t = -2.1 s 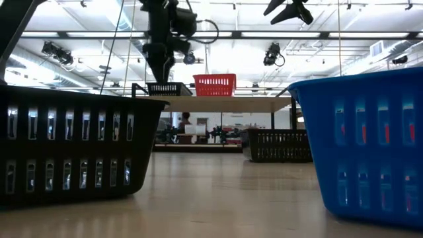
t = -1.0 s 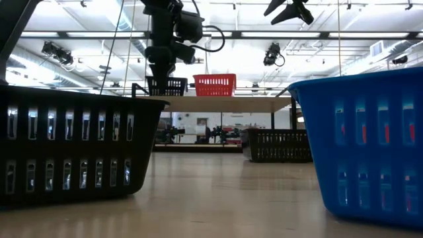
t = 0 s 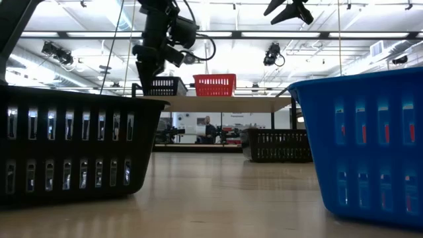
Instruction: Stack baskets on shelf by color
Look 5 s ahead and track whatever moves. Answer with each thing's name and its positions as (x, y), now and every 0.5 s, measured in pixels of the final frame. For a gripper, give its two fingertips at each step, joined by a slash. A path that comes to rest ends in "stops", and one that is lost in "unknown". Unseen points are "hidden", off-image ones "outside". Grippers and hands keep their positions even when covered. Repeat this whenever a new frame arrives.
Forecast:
robot's left gripper: (146, 93)/(144, 92) (156, 76)/(155, 75) (180, 63)/(179, 61) (212, 70)/(211, 68) (218, 80)/(218, 80) (213, 47)/(215, 44) outside outside outside outside outside
robot's right gripper: (265, 16)/(271, 24) (265, 16)/(271, 24) (265, 16)/(271, 24) (270, 18)/(276, 26) (278, 11)/(283, 19) (317, 38)/(324, 43) (334, 83)/(342, 88) (353, 125)/(358, 128) (355, 138)/(360, 140) (360, 129)/(360, 129) (357, 71)/(357, 72)

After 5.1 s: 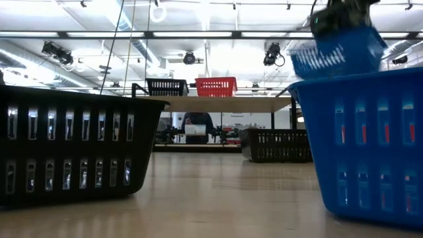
blue plastic basket: (338, 56) (284, 48) (263, 74) (264, 85) (259, 86) stops
black plastic basket: (280, 145) (280, 145) (280, 145) (280, 145) (280, 145) (280, 145) (280, 145) (280, 145) (280, 145) (282, 145) (276, 126)
robot's right gripper: (347, 59)/(347, 60) (287, 47)/(288, 48) (274, 75)/(276, 76) (284, 82)/(289, 84) (280, 64)/(288, 71) (299, 34)/(307, 42) (304, 41)/(314, 50) (307, 85)/(325, 93) (313, 124)/(333, 131) (314, 139)/(327, 144) (310, 139)/(311, 139)

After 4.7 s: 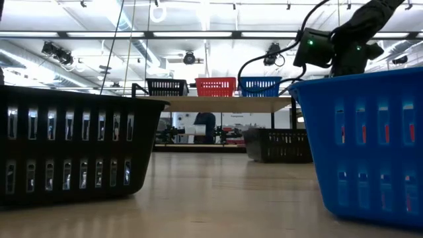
black plastic basket: (284, 145) (268, 101) (252, 39) (253, 22) (244, 17) (226, 26) (204, 29) (182, 31) (175, 39) (173, 48) (171, 58)
robot's left gripper: outside outside outside outside (224, 11)/(213, 5) (206, 10)/(204, 8) outside (178, 27)/(177, 27) (168, 49)/(168, 49) (158, 72)/(158, 71) (168, 64)/(168, 63)
robot's right gripper: (318, 145)/(325, 148) (294, 118)/(295, 119) (271, 66)/(271, 67) (273, 53)/(274, 54) (267, 47)/(268, 48) (262, 30)/(267, 49) outside/(278, 8) outside/(281, 5) stops

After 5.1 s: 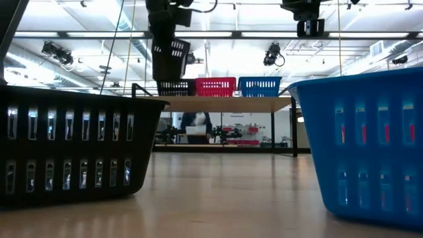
black plastic basket: (176, 88) (175, 88) (173, 88) (173, 88) (173, 88) (174, 88) (174, 89) (174, 89) (172, 88) (168, 87) (167, 87)
black plastic basket: (171, 59) (172, 66) (174, 73) (174, 74) (174, 74) (174, 84) (174, 88) (174, 88) (172, 87) (168, 86) (167, 85)
robot's left gripper: (170, 61)/(170, 60) (176, 68)/(176, 68) (179, 76)/(177, 75) (177, 74)/(175, 73) (174, 72)/(173, 72) (174, 78)/(173, 77) (174, 79)/(174, 77) (174, 69)/(172, 67) (161, 96)/(157, 94) (156, 92)/(153, 90) (162, 71)/(161, 68)

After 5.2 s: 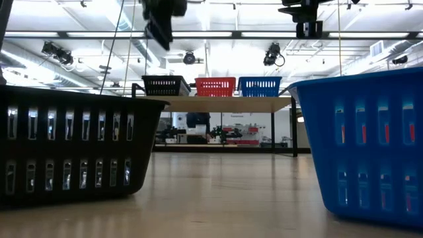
robot's left gripper: (168, 51)/(171, 43) (166, 8)/outside (146, 2)/outside outside outside outside outside outside outside outside outside
robot's right gripper: outside/(279, 10) outside/(298, 23) outside/(304, 16) outside/(309, 18) outside/(307, 21) outside/(310, 22) outside/(310, 22) outside/(311, 22) outside/(309, 25) (308, 3)/(308, 28) (303, 8)/(304, 31)

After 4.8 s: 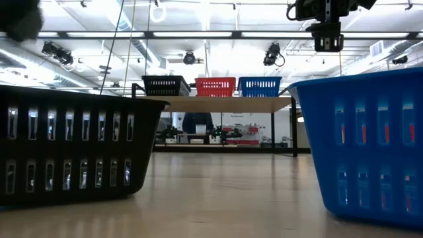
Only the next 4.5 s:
red plastic basket: hidden hidden hidden (28, 76) (140, 34) (178, 30) (190, 44) (203, 58) (213, 70) (213, 75)
robot's left gripper: outside outside outside outside (159, 21)/(159, 21) (192, 18)/(192, 18) (215, 53)/(215, 53) (221, 65)/(221, 65) (219, 68)/(219, 68) (218, 68)/(218, 69)
robot's right gripper: (305, 6)/(306, 30) (301, 10)/(302, 33) (301, 11)/(302, 33) (295, 19)/(298, 40) (293, 25)/(296, 45) (292, 26)/(297, 45) (290, 29)/(296, 47) stops

